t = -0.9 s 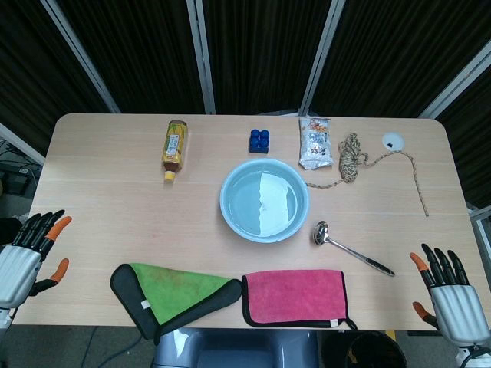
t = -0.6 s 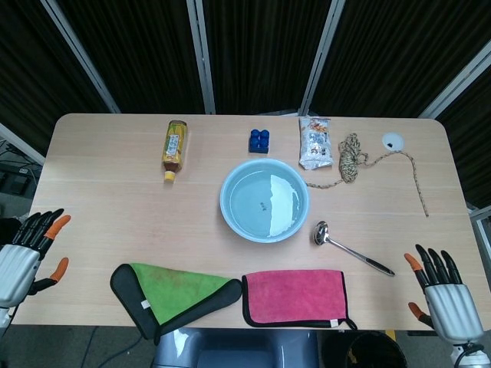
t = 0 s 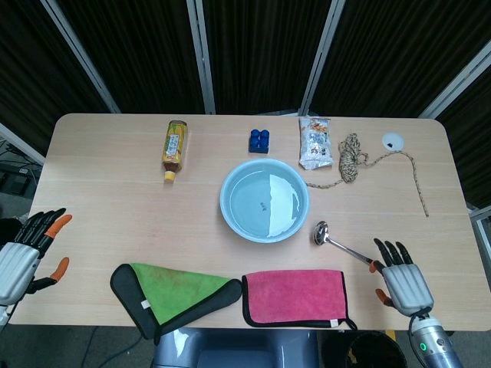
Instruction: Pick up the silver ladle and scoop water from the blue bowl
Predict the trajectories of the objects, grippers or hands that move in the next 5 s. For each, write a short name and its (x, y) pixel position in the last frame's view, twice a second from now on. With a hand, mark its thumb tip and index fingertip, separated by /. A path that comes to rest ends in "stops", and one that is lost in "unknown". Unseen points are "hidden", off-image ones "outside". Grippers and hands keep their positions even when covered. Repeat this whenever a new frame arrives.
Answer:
silver ladle: (350, 250) (350, 250) (350, 250) (350, 250) (350, 250) (350, 250) (349, 254) (350, 257) (354, 257) (363, 254) (381, 245)
left robot hand: (68, 258)/(71, 215) (65, 254)/(69, 211) (70, 253)/(74, 211) (70, 253)/(75, 210) (71, 252)/(76, 210) (71, 251)/(76, 209) (73, 252)/(78, 210) (73, 253)/(79, 211) (74, 255)/(81, 214) (77, 257)/(84, 216) (80, 259)/(87, 218)
right robot hand: (377, 290)/(371, 271) (359, 268)/(354, 251) (364, 263)/(359, 245) (359, 264)/(356, 246) (356, 265)/(353, 246) (354, 263)/(351, 247) (354, 260)/(352, 251) (356, 260)/(355, 254) (361, 261)/(360, 256) (370, 257)/(369, 252) (387, 248)/(387, 242)

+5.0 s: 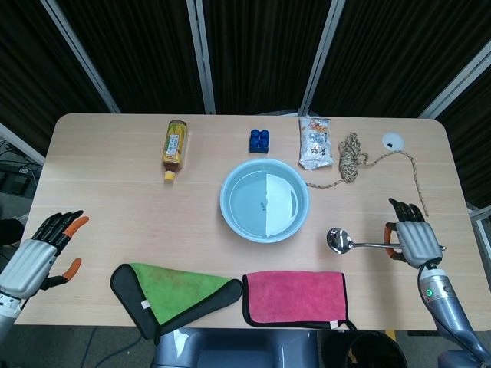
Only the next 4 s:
silver ladle: (381, 245) (367, 243) (334, 236) (312, 223) (307, 213) (299, 219) (290, 220) (286, 220) (286, 217)
left robot hand: (80, 259)/(87, 218) (82, 258)/(90, 218) (76, 255)/(82, 213) (74, 250)/(80, 208) stops
right robot hand: (387, 248)/(387, 242) (374, 246)/(373, 241) (342, 237)/(340, 232) (322, 224)/(320, 219) (316, 214)/(314, 209) (308, 220)/(307, 215) (300, 223)/(298, 218) (296, 225)/(294, 220) (299, 223)/(296, 216)

